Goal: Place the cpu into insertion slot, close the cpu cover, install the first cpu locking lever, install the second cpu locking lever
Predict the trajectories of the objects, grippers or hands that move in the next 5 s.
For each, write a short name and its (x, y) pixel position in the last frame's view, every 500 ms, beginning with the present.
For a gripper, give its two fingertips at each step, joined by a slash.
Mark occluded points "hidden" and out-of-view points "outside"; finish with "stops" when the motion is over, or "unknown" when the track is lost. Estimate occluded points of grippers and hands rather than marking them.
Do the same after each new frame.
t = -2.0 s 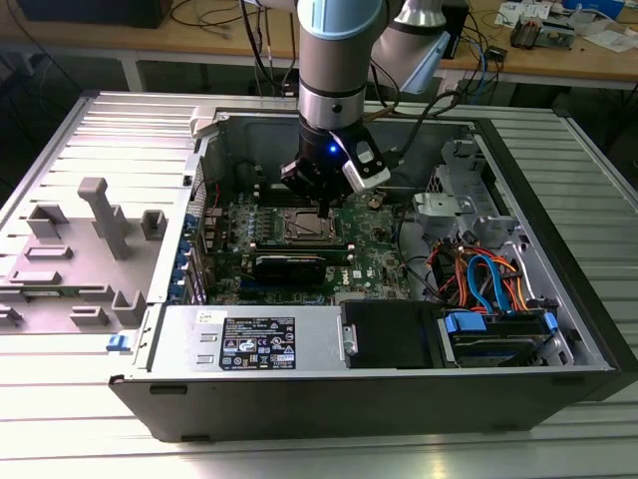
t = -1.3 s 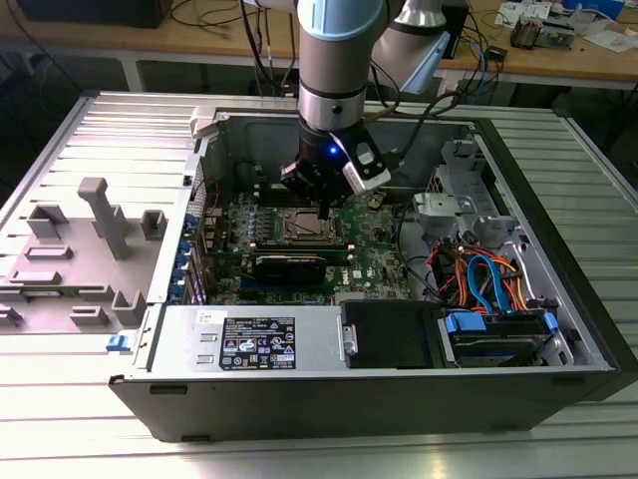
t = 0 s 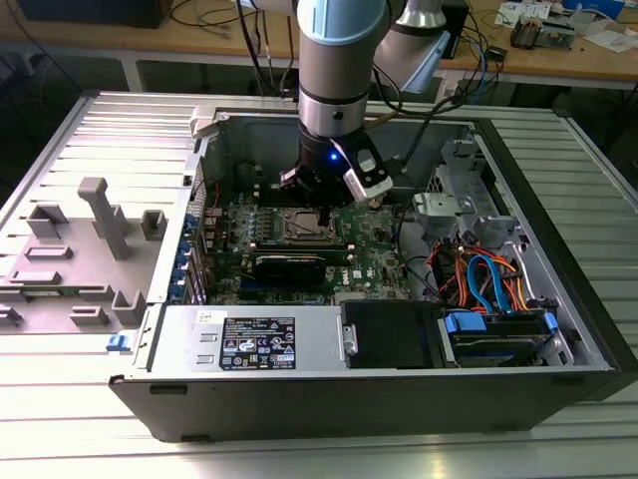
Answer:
gripper: (323, 222)/(323, 222) (324, 228)/(323, 228) (324, 232)/(324, 232) (323, 235)/(322, 235) (315, 235)/(314, 235) (314, 235)/(313, 235) (314, 235)/(313, 235) (314, 235)/(313, 235) (313, 234)/(312, 234) stops

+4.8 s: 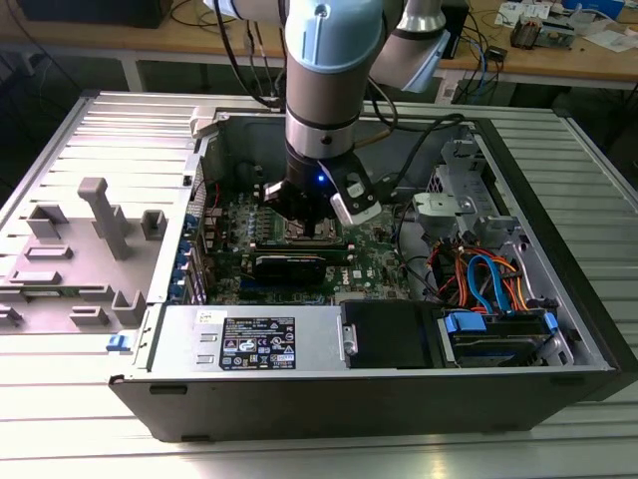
gripper: (309, 232)/(309, 232) (304, 236)/(304, 236) (297, 239)/(297, 239) (291, 240)/(290, 240) (285, 243)/(285, 243) stops

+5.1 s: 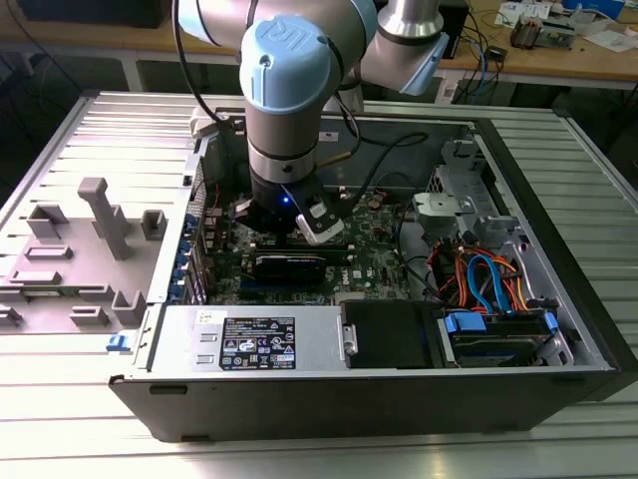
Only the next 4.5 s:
gripper: (282, 241)/(281, 241) (281, 246)/(281, 246) (281, 246)/(281, 246) (281, 242)/(281, 242) (280, 240)/(279, 240) (280, 238)/(279, 238) (281, 239)/(280, 239) (282, 240)/(282, 240) (282, 235)/(282, 235) (282, 228)/(282, 228)

